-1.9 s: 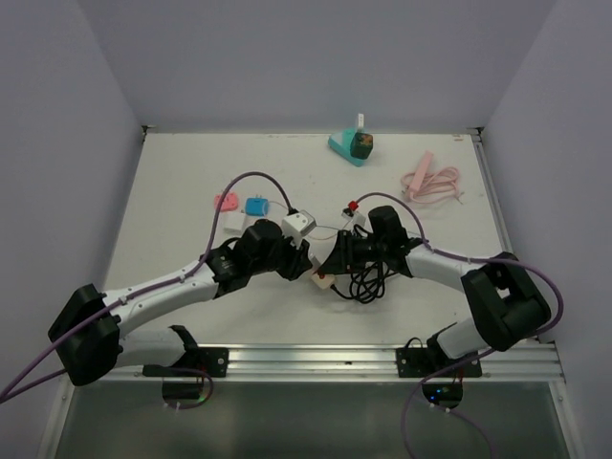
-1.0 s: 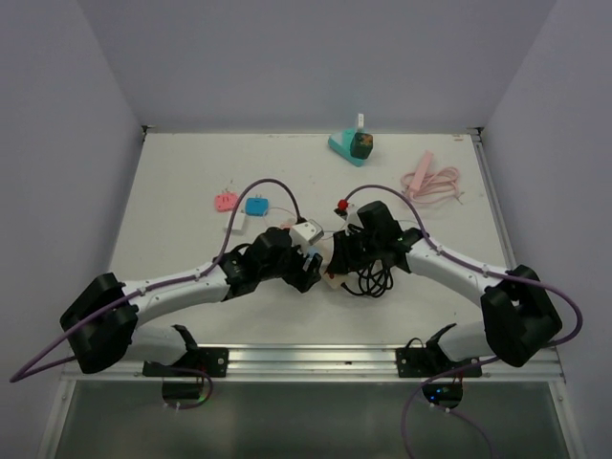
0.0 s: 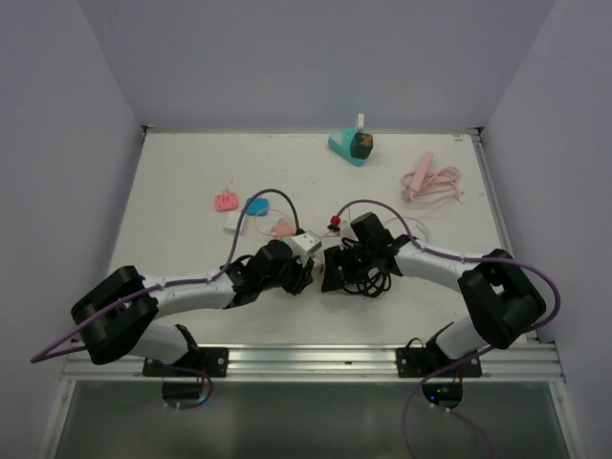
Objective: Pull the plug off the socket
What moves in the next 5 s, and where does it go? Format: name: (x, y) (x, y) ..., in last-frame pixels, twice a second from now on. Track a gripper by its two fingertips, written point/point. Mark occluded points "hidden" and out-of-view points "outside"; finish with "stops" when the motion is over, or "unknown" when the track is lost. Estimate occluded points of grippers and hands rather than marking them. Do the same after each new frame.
beige power strip with red sockets: (316, 254) (316, 253) (308, 243) (338, 225) (350, 221) (349, 226) (350, 229) (350, 230) (349, 232) (346, 240) (346, 239)
white charger plug: (316, 264) (315, 263) (308, 254) (307, 240) (290, 226) (272, 218) hidden (251, 231) hidden hidden hidden
light blue plug: hidden hidden (299, 245) (327, 227) (337, 220) (336, 225) (338, 229) (337, 230) (335, 232) (333, 240) (336, 240)
light green plug: (290, 241) (289, 241) hidden (332, 207) (329, 209) (327, 214) (328, 219) (328, 219) (328, 220) (327, 228) (330, 226)
salmon pink plug: (282, 229) (281, 230) (268, 223) (310, 203) (324, 198) (320, 204) (320, 208) (320, 208) (321, 209) (320, 215) (325, 214)
robot's left gripper: (305, 272)/(312, 278) (306, 272)/(313, 278) (299, 264)/(307, 270) (296, 257)/(304, 262) (295, 233)/(304, 237) (253, 231)/(262, 230) (240, 235)/(261, 231) (237, 228)/(266, 219) (285, 244)/(312, 230) (309, 240)/(332, 224) (321, 246)/(339, 232)
robot's right gripper: (322, 289)/(335, 284) (322, 281)/(328, 279) (318, 271)/(324, 268) (316, 263)/(322, 261) (356, 245)/(364, 245) (350, 254)/(357, 254) (351, 257)/(358, 257) (351, 257)/(358, 257) (349, 259)/(356, 259) (345, 268)/(352, 268) (343, 268)/(351, 269)

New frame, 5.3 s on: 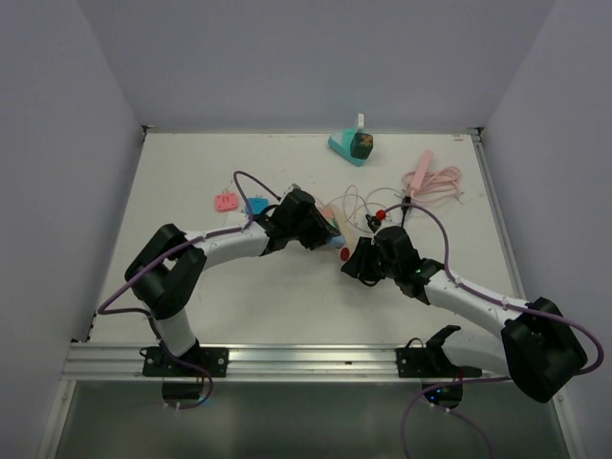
beige power strip with red sockets: (345, 239) (343, 241) (341, 242) (342, 241) (342, 240) (339, 237) (334, 230) (325, 224) (350, 224) (371, 225) (361, 233)
light blue plug: (336, 240) (334, 242) (333, 242) (333, 241) (334, 240) (331, 238) (326, 232) (318, 226) (312, 209) (311, 197) (289, 199)
light green plug: (331, 226) (331, 226) (330, 224) (330, 222) (330, 220) (327, 218) (321, 213) (311, 207) (338, 207) (359, 209) (344, 218)
salmon pink plug: (325, 213) (325, 212) (326, 208) (327, 206) (328, 204) (324, 201) (316, 195) (305, 189) (336, 192) (361, 196) (339, 203)
robot's left gripper: (331, 239)/(338, 234) (330, 239)/(337, 234) (330, 238)/(337, 234) (329, 237)/(336, 233) (332, 236)/(339, 232) (328, 235)/(334, 231) (321, 232)/(328, 227) (315, 224)/(322, 219) (310, 224)/(317, 219) (309, 197)/(316, 193) (313, 179)/(321, 177)
robot's right gripper: (343, 269)/(350, 269) (330, 260)/(353, 262) (331, 259)/(347, 262) (330, 258)/(338, 260) (332, 256)/(340, 258) (332, 254)/(340, 256) (328, 250)/(336, 252) (321, 242)/(328, 244) (322, 243)/(329, 244) (361, 242)/(369, 246) (353, 253)/(360, 253)

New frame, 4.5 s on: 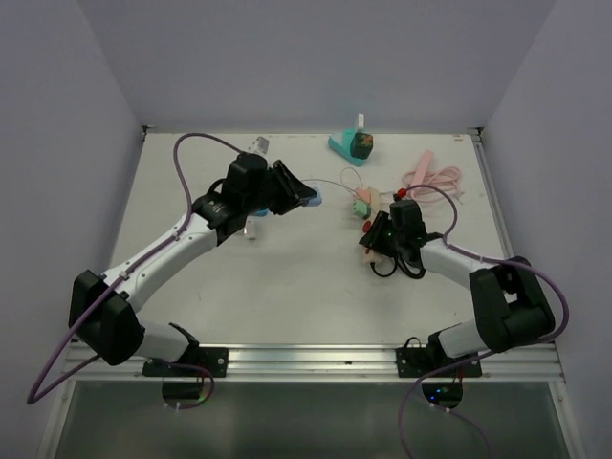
beige power strip with red sockets: (372, 225) (362, 232) (355, 237) (362, 232) (369, 229) (363, 230) (354, 230) (350, 229) (349, 229) (347, 227) (345, 223)
white charger plug: (250, 229) (250, 229) (250, 229) hidden (226, 234) hidden hidden hidden hidden hidden hidden
light blue plug: (313, 197) (291, 199) (270, 213) (254, 238) (247, 232) (248, 228) hidden hidden hidden hidden hidden
light green plug: (361, 208) (345, 217) (336, 222) (344, 216) (353, 213) (347, 215) (338, 217) (335, 216) (335, 216) (333, 214) (330, 211)
salmon pink plug: (362, 195) (340, 202) (326, 206) (337, 201) (347, 197) (340, 199) (334, 198) (331, 196) (330, 196) (326, 194) (323, 191)
robot's left gripper: (308, 198)/(315, 193) (315, 179)/(323, 177) (264, 212)/(271, 208) (239, 232)/(246, 228) (231, 226)/(254, 212) (265, 223)/(290, 209) (317, 223)/(341, 211) (327, 217)/(339, 210) (330, 213)/(338, 208) (325, 209)/(333, 205) (323, 208)/(330, 204)
robot's right gripper: (361, 242)/(370, 245) (353, 254)/(361, 254) (352, 258)/(358, 256) (362, 247)/(369, 247) (365, 247)/(373, 247) (360, 249)/(368, 249) (349, 251)/(357, 251) (344, 251)/(353, 250) (347, 250)/(355, 250) (346, 246)/(354, 245) (347, 244)/(354, 243)

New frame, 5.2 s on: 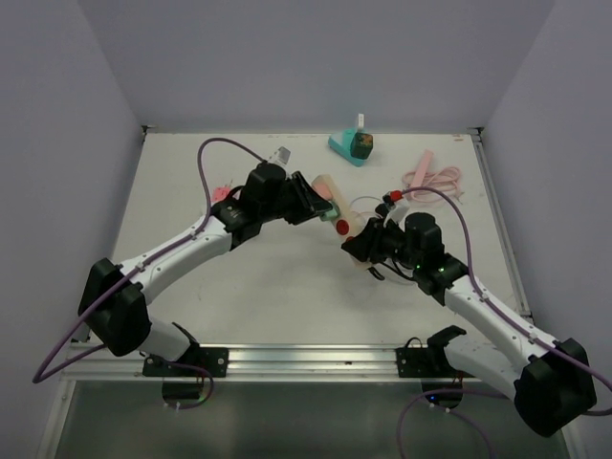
beige power strip with red sockets: (344, 222) (361, 217) (372, 218) (372, 221) (368, 221) (366, 217) (360, 214) (373, 214) (386, 216) (380, 211) (363, 221)
light green plug: (329, 210) (344, 200) (357, 202) (359, 206) (355, 206) (353, 201) (347, 198) (339, 193) (317, 196) (282, 217) (270, 229)
salmon pink plug: (321, 190) (339, 183) (353, 185) (356, 188) (351, 185) (349, 181) (342, 179) (357, 181) (373, 186) (363, 179) (341, 190)
robot's left gripper: (321, 208)/(328, 204) (282, 182)/(282, 182) (303, 205)/(325, 194) (342, 214)/(365, 203) (353, 210)/(363, 205) (354, 208)/(361, 204) (345, 205)/(352, 202) (344, 203)/(350, 200) (331, 196)/(337, 192) (282, 220)/(289, 217) (269, 231)/(276, 227)
robot's right gripper: (347, 244)/(354, 243) (389, 235)/(398, 238) (381, 236)/(390, 238) (366, 240)/(375, 241) (361, 241)/(370, 242) (362, 241)/(370, 242) (354, 236)/(362, 237) (356, 235)/(364, 236) (382, 237)/(391, 240) (375, 229)/(383, 231) (362, 240)/(370, 240)

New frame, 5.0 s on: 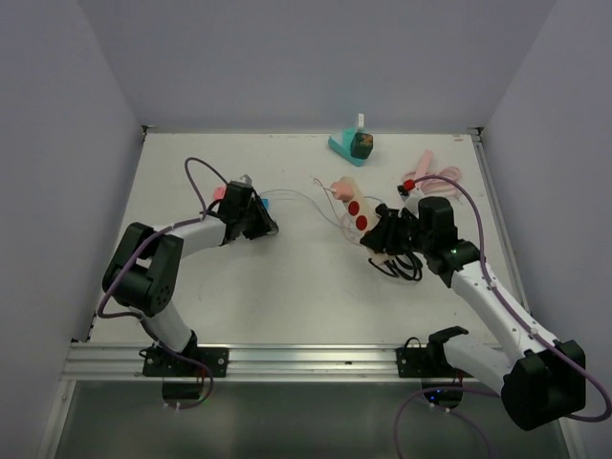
beige power strip with red sockets: (363, 221) (357, 227) (353, 226) (347, 228) (344, 229) (342, 230) (337, 236) (337, 242) (341, 246) (365, 248) (394, 247)
salmon pink plug: (341, 190) (331, 198) (329, 198) (323, 202) (319, 203) (320, 202) (321, 207) (325, 211) (325, 216) (302, 208) (261, 204)
robot's left gripper: (269, 231)/(276, 227) (259, 221)/(283, 207) (280, 210)/(302, 196) (309, 208)/(331, 194) (314, 201)/(328, 192) (315, 199)/(323, 193) (321, 202)/(328, 199) (326, 208)/(334, 206) (323, 209)/(330, 207) (298, 194)/(306, 191) (256, 199)/(265, 196)
robot's right gripper: (362, 240)/(370, 240) (356, 246)/(364, 245) (353, 244)/(361, 243) (345, 248)/(353, 247) (342, 249)/(350, 247) (341, 249)/(349, 247) (330, 241)/(349, 241) (329, 234)/(339, 234) (331, 237)/(339, 236) (360, 236)/(369, 238) (386, 236)/(395, 239)

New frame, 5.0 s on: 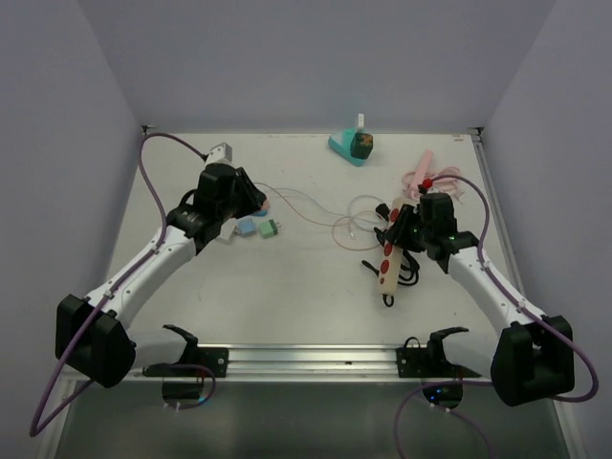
salmon pink plug: (261, 204) (227, 227) (227, 232) (234, 224) (236, 221) (236, 221) (236, 221) (236, 221) (236, 221) (236, 221) hidden
teal socket block with adapters: (350, 146) (350, 146) (350, 146) (350, 146) (350, 146) (350, 146) (350, 146) (350, 148) (349, 166) (354, 170) (332, 221)
robot's left gripper: (256, 199)/(264, 196) (223, 225)/(231, 221) (218, 230)/(230, 225) (218, 214)/(237, 206) (213, 196)/(241, 183) (195, 198)/(226, 188) (186, 229)/(219, 221) (183, 229)/(216, 221) (185, 229)/(217, 221) (197, 224)/(228, 217) (249, 219)/(276, 213)
robot's right gripper: (386, 236)/(395, 239) (399, 240)/(408, 244) (396, 246)/(405, 251) (393, 234)/(408, 242) (394, 197)/(418, 209) (371, 155)/(399, 163) (355, 133)/(381, 139) (353, 143)/(370, 146) (354, 161)/(370, 162) (365, 164)/(384, 164) (342, 220)/(359, 215)

